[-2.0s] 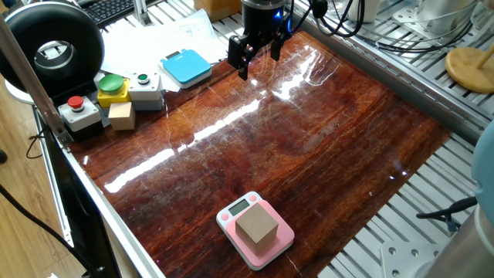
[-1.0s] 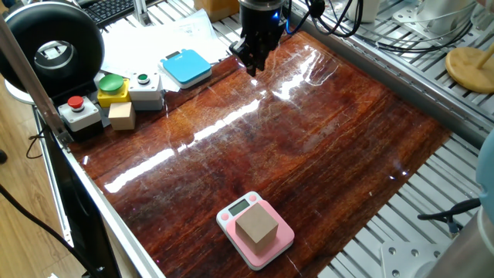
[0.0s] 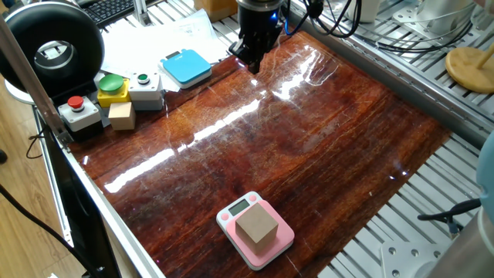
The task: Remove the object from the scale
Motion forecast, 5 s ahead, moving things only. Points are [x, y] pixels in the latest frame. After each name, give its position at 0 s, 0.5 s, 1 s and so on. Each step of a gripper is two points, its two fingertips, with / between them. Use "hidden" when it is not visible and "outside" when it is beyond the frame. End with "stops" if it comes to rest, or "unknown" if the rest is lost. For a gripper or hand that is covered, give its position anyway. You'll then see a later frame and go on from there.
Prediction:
gripper: [252, 71]/[252, 71] [250, 72]/[251, 72] [246, 82]/[246, 82] [244, 87]/[244, 87] [247, 88]/[247, 88] [246, 96]/[246, 95] [246, 114]/[246, 113] [238, 131]/[249, 124] [242, 147]/[254, 136] [237, 181]/[255, 166] [230, 204]/[251, 180]

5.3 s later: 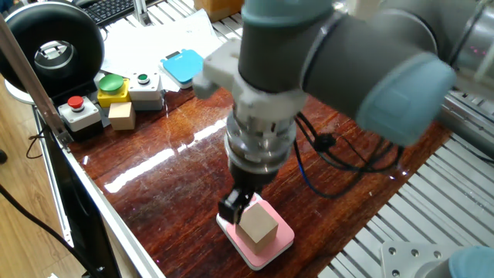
wooden cube: [256, 229] [256, 229] [256, 229] [256, 229] [256, 229] [256, 229] [256, 229] [254, 226] [254, 215] [257, 203] [261, 192]
gripper: [234, 216]/[254, 191] [238, 223]/[257, 197] [254, 224]/[273, 201] [253, 230]/[275, 208] [246, 236]/[273, 208] [247, 235]/[273, 208] [245, 236]/[269, 210] [247, 229]/[258, 218] [248, 219]/[250, 217] [258, 197]/[258, 197] [263, 192]/[263, 191]

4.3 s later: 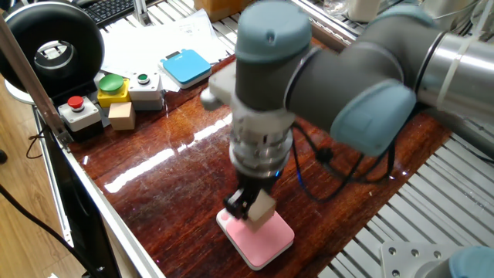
wooden cube: [255, 207] [259, 196] [263, 185] [266, 169] [269, 147] [267, 132] [265, 117] [269, 113] [266, 110] [268, 113] [269, 116]
gripper: [254, 204]/[255, 203] [261, 195]/[261, 195] [263, 184]/[263, 184] [264, 154]/[264, 154] [267, 143]/[267, 142] [266, 128]/[266, 128] [264, 114]/[264, 114] [268, 111]/[268, 110] [264, 107]/[264, 106] [266, 110]/[266, 110] [267, 113]/[267, 113]

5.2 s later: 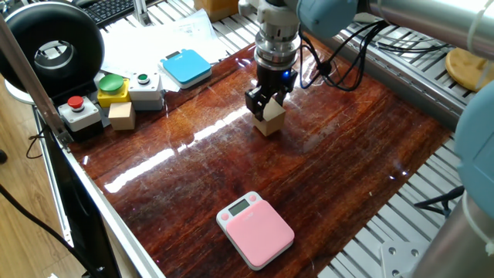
gripper: [267, 114]/[268, 114] [263, 117]/[270, 113] [261, 118]/[272, 110] [261, 119]/[275, 108] [262, 120]/[277, 108] [263, 119]/[278, 107] [274, 107]/[280, 103] [277, 97]/[277, 97] [275, 89]/[275, 89] [288, 77]/[288, 77] [295, 76]/[295, 76]

